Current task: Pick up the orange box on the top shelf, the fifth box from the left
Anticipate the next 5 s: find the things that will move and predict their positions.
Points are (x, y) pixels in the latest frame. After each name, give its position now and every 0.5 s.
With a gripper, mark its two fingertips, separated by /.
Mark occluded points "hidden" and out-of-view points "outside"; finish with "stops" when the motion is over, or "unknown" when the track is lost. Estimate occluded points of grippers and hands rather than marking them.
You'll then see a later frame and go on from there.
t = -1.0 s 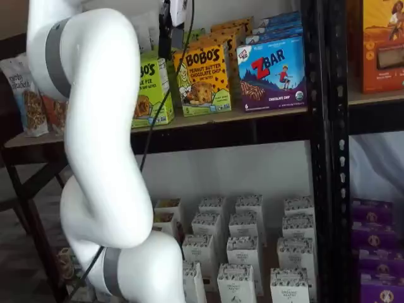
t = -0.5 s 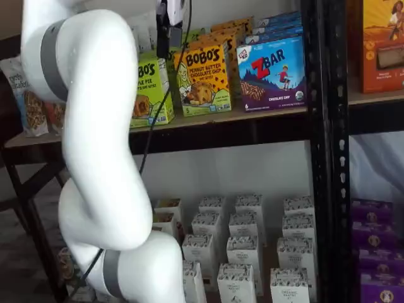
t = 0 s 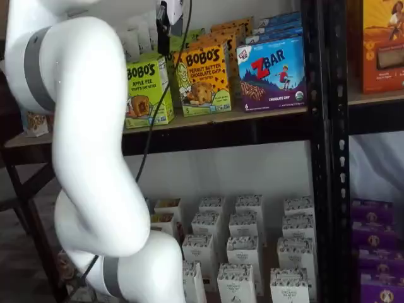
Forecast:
gripper: (164, 51)/(176, 33) (179, 47)/(189, 25) (187, 46)/(196, 24) (194, 46)/(202, 29) (202, 47)/(210, 30) (206, 52)/(213, 36) (206, 60)/(213, 45) (206, 68)/(213, 54) (206, 74)/(213, 60) (207, 74)/(212, 63) (207, 71)/(211, 63)

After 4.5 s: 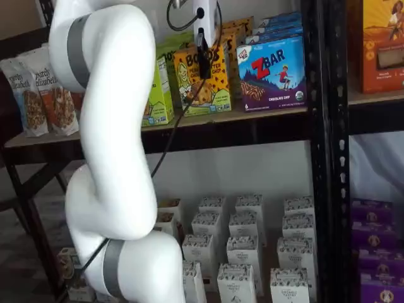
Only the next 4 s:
orange Bobo's peanut butter chocolate chip box: (203, 80) (203, 79) (202, 79) (202, 79) (201, 78) (200, 78) (197, 80) (193, 85) (190, 90)
gripper: (207, 74)/(212, 63) (207, 71)/(211, 63) (207, 71)/(211, 63) (206, 71)/(210, 63) (207, 69)/(209, 65) (206, 68)/(208, 64) (203, 68)/(205, 64) (197, 73)/(200, 69) (194, 83)/(197, 78)

